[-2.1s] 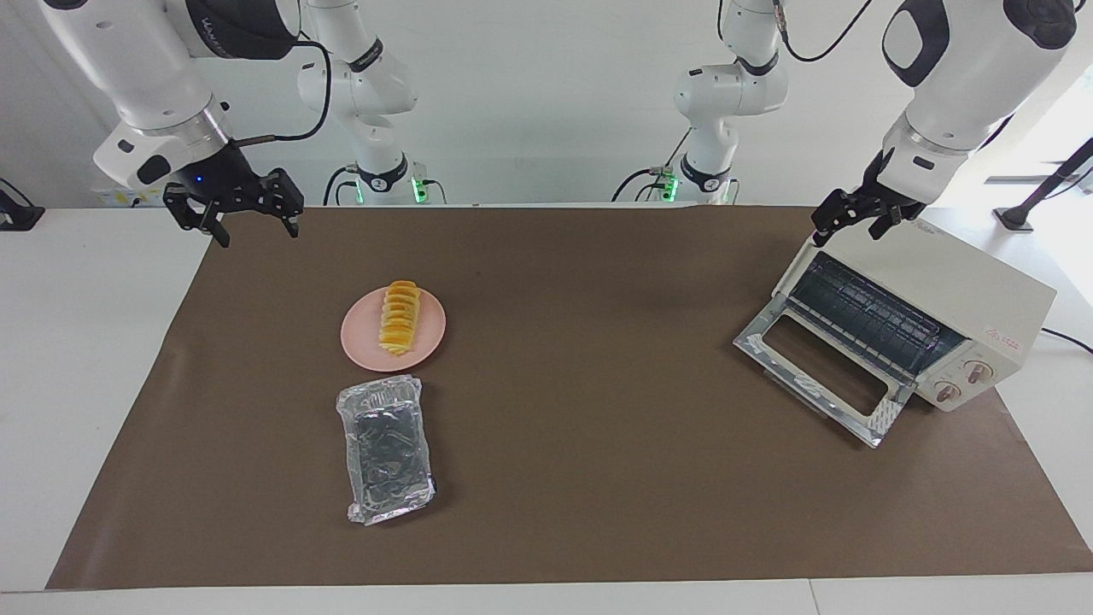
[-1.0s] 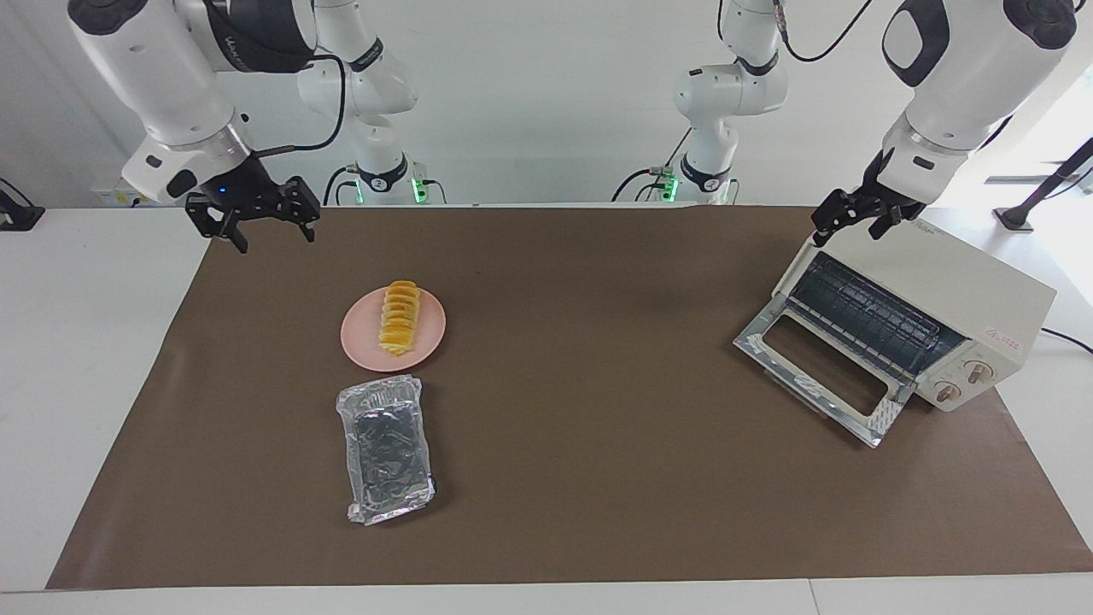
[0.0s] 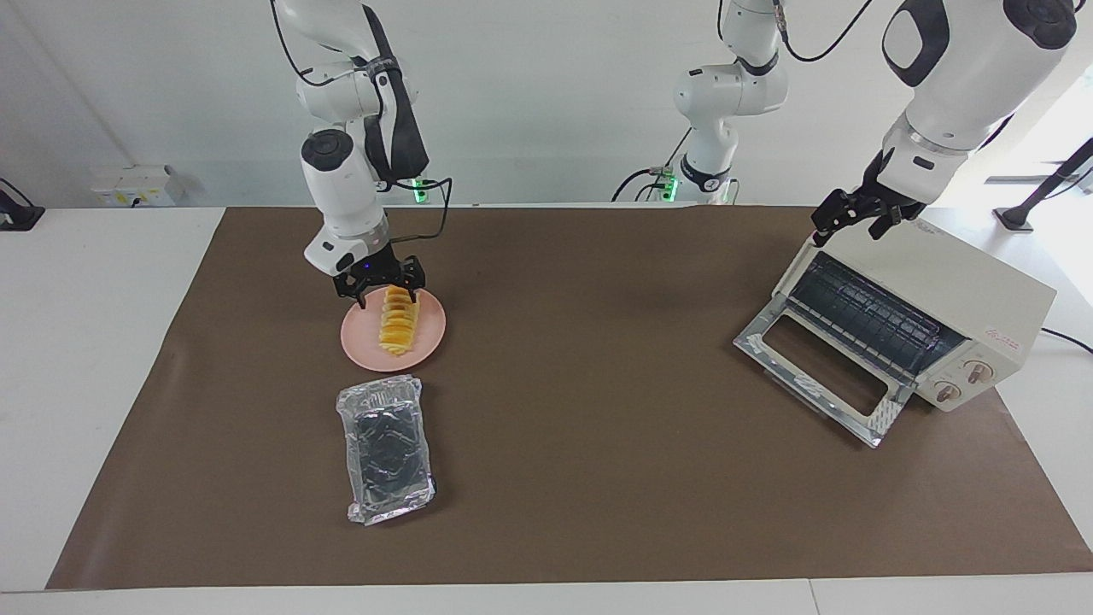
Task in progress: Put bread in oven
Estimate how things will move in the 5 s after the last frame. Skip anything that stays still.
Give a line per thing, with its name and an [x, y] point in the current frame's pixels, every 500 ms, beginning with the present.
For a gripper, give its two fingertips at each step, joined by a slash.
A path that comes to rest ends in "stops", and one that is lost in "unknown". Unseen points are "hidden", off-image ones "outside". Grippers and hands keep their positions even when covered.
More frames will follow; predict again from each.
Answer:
yellow ridged bread loaf: [400, 318] [400, 318] [400, 318] [400, 318] [400, 319] [396, 326] [387, 352] [384, 408] [399, 446] [398, 450] [393, 453]
robot's right gripper: [366, 306]/[412, 301] [376, 320]/[421, 315] [376, 323]/[421, 318] [381, 324]/[418, 321] [395, 326]/[405, 325] [394, 327]/[399, 326] [382, 353]/[388, 352] [381, 427]/[387, 426] [394, 456]/[399, 454] [386, 458]/[409, 451] [353, 448]/[406, 433]

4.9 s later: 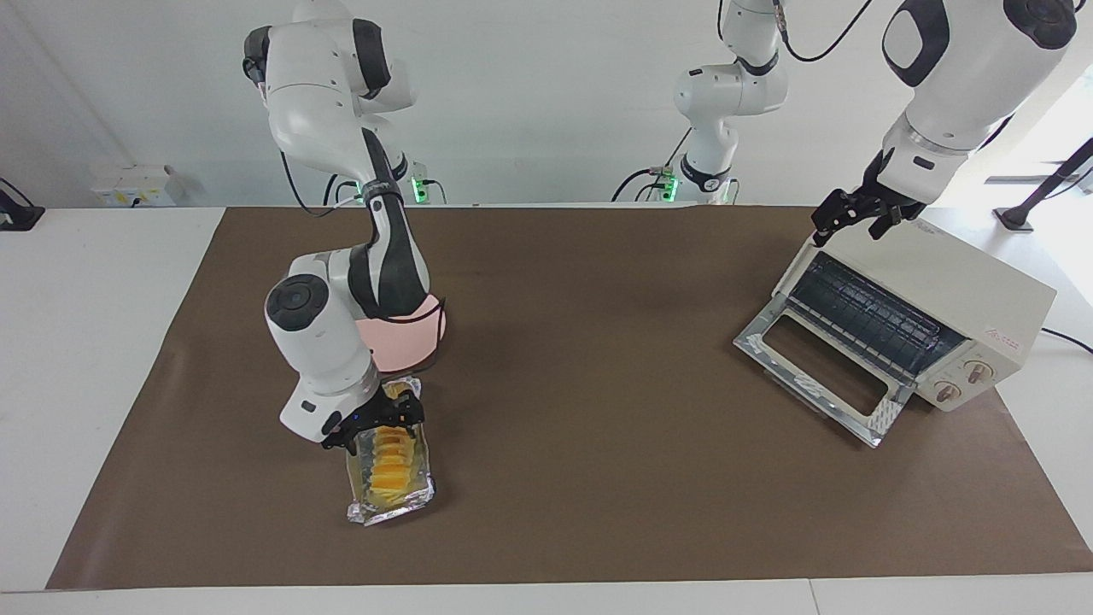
yellow ridged bread loaf: [393, 453] [393, 453] [391, 453] [390, 449] [405, 428] [485, 371] [572, 341] [599, 340] stops
aluminium foil tray: [386, 449] [386, 449] [384, 449] [385, 448] [404, 427] [487, 368] [575, 338] [602, 334] stops
robot's left gripper: [822, 242]/[874, 235] [822, 242]/[874, 235] [822, 242]/[874, 235] [822, 242]/[874, 235] [822, 242]/[874, 235] [822, 242]/[874, 235] [822, 242]/[874, 235] [822, 242]/[874, 235] [822, 242]/[874, 235] [809, 243]/[862, 237] [740, 263]/[794, 258]
robot's right gripper: [356, 450]/[409, 435] [321, 457]/[376, 438] [326, 469]/[366, 453] [351, 463]/[352, 462] [359, 440]/[360, 440] [447, 377]/[448, 376] [540, 342]/[540, 342] [563, 346]/[563, 346] [562, 344]/[568, 343] [525, 334]/[567, 334] [429, 345]/[482, 341]

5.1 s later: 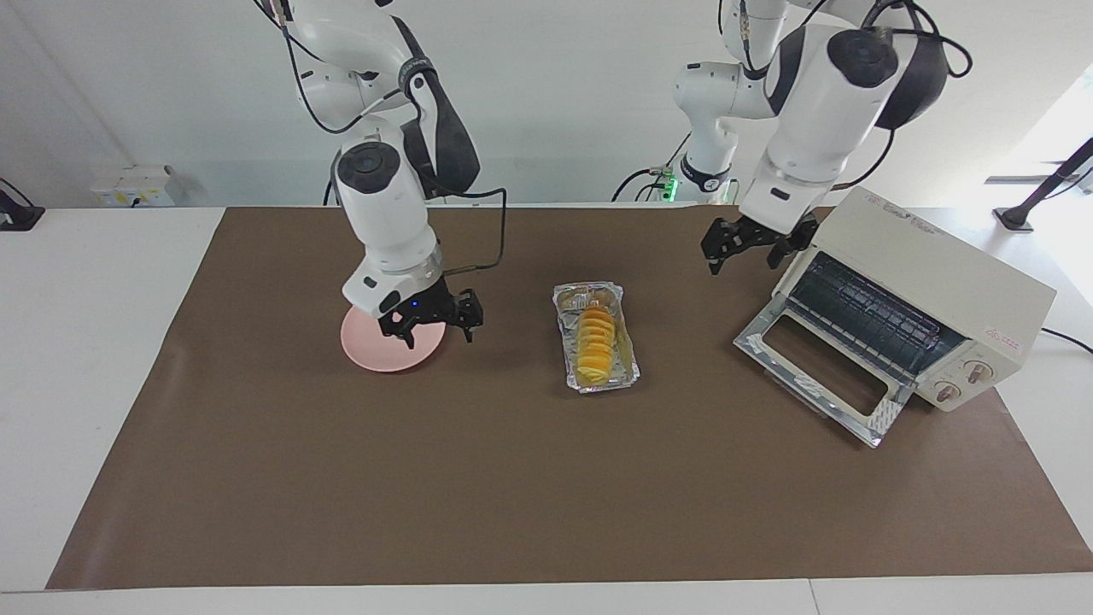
yellow ridged bread loaf: [594, 342] [594, 342] [594, 342] [594, 342] [594, 342] [595, 342] [618, 350] [706, 365] [795, 357] [828, 350] [853, 342]
aluminium foil tray: [596, 337] [596, 337] [596, 337] [596, 337] [596, 337] [596, 337] [618, 345] [710, 361] [804, 356] [837, 350] [862, 342]
robot's left gripper: [712, 274]/[765, 268] [606, 329]/[655, 320] [552, 327]/[598, 318] [532, 328]/[576, 321] [534, 338]/[573, 333] [547, 339]/[565, 337] [574, 347]/[575, 347] [679, 371]/[679, 371] [773, 368]/[773, 368] [803, 362]/[803, 361] [828, 356]/[828, 356]
robot's right gripper: [410, 345]/[463, 338] [332, 341]/[389, 327] [277, 307]/[337, 293] [248, 257]/[310, 245] [232, 243]/[297, 231] [236, 243]/[300, 233] [238, 243]/[303, 232] [242, 240]/[306, 229] [241, 233]/[305, 222] stops

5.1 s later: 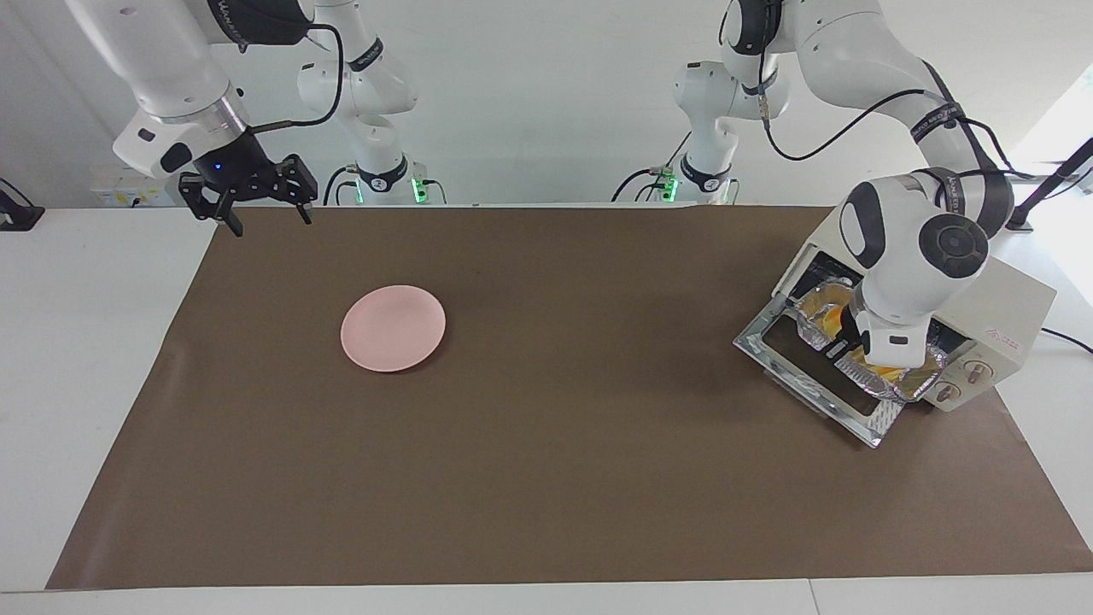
robot's left gripper: [836, 354]/[837, 353] [856, 345]/[857, 345] [854, 340]/[855, 339] [833, 342]/[834, 341] [843, 337]/[844, 337] [849, 331]/[850, 330] [846, 332]/[854, 324] [838, 344]/[869, 313] [860, 334]/[894, 302] [893, 295]/[936, 271] [909, 247]/[957, 230]

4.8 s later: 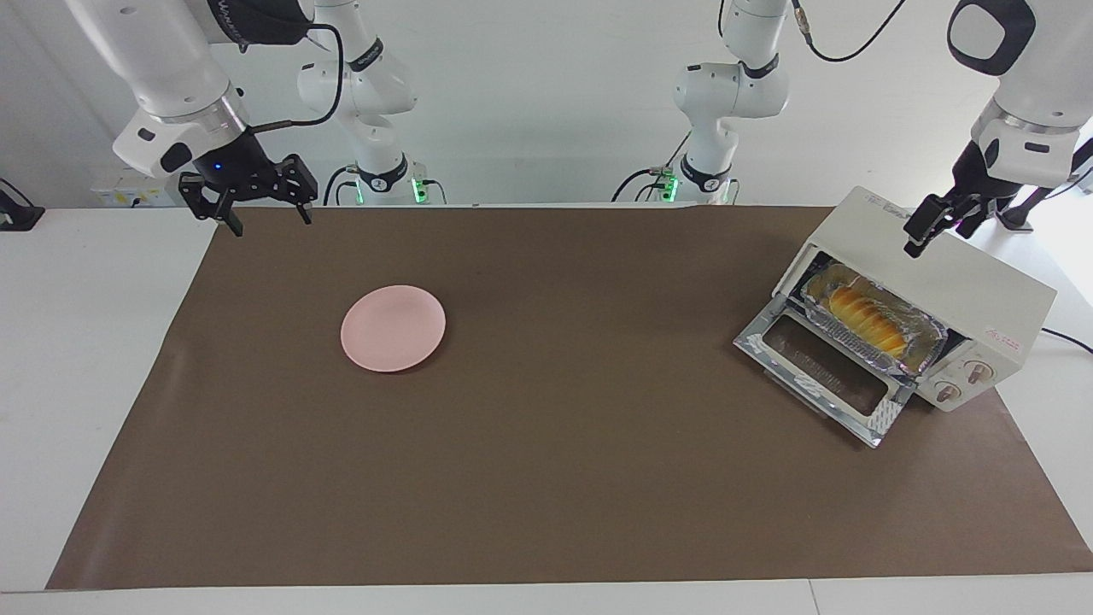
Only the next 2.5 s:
robot's left gripper: [913, 258]/[961, 239] [891, 248]/[941, 233] [858, 242]/[910, 230] [835, 236]/[888, 226] [814, 237]/[868, 231] [813, 240]/[868, 234]

